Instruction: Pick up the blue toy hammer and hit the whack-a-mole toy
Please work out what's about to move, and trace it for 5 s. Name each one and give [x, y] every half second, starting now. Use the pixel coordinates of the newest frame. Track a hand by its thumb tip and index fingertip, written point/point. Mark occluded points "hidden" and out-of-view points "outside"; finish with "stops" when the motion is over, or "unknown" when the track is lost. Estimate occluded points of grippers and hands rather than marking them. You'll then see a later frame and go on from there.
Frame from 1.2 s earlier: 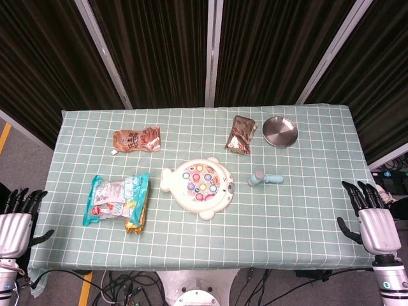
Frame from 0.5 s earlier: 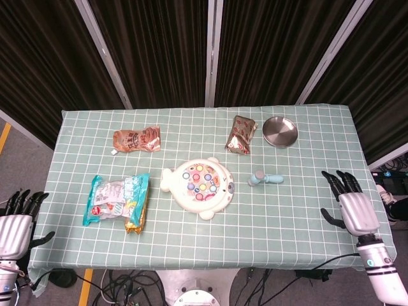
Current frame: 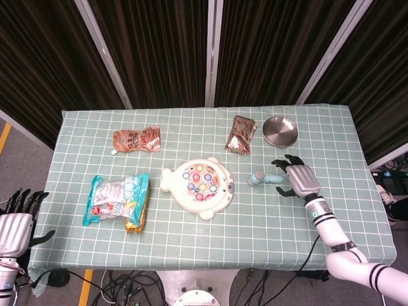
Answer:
blue toy hammer: [265, 178] [265, 178] [265, 178] [265, 178] [265, 177] [265, 175] [254, 174] [225, 179] [221, 175] [214, 170] [208, 169]
left robot hand: [54, 231]/[48, 193] [53, 231]/[46, 193] [51, 231]/[44, 193] [50, 232]/[43, 193] [49, 232]/[42, 194] [48, 232]/[41, 193] [48, 232]/[41, 193] [47, 233]/[40, 194] [47, 233]/[39, 195] stops
right robot hand: [277, 187]/[272, 163] [264, 184]/[261, 168] [262, 183]/[260, 169] [261, 181]/[260, 168] [261, 180]/[260, 168] [261, 177]/[261, 165] [253, 177]/[249, 164] [226, 182]/[220, 169] [222, 177]/[215, 164] [215, 172]/[207, 160] [208, 172]/[201, 160]

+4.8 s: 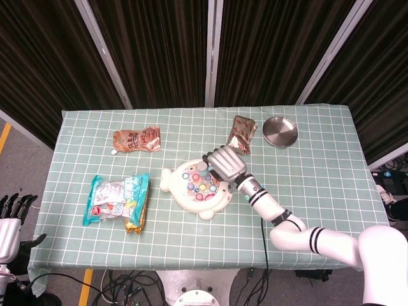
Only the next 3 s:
blue toy hammer: [210, 168] [203, 170] [205, 163] [212, 158] [244, 162] [260, 172] [262, 177]
right robot hand: [211, 171]/[203, 159] [204, 173]/[196, 161] [206, 166]/[198, 153] [212, 161]/[205, 148] [243, 166]/[239, 153] [258, 175]/[256, 163] [260, 180]/[254, 167]

